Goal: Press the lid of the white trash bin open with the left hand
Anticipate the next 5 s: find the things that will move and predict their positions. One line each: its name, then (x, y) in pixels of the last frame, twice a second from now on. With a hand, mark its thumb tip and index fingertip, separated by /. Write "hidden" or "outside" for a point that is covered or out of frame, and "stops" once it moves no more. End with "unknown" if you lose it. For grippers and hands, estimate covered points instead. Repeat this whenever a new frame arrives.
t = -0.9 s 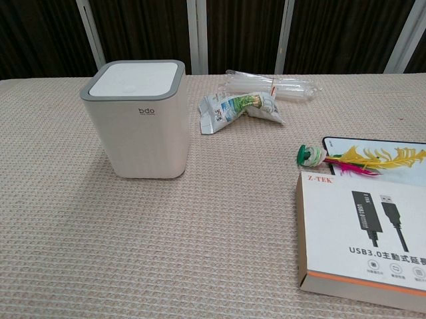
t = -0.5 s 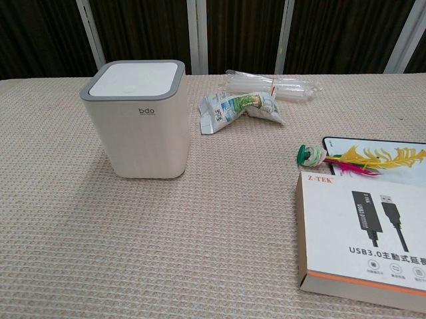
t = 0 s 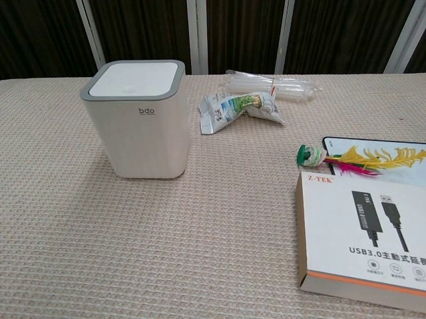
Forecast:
white trash bin lid: (135, 79) (135, 79) (135, 79) (135, 79) (135, 79) (135, 79) (133, 76) (135, 61) (139, 44) stops
left robot hand: outside outside outside outside (69, 70)/(110, 61) (79, 87)/(119, 78) (89, 91)/(126, 81) (91, 84)/(127, 73) outside outside outside

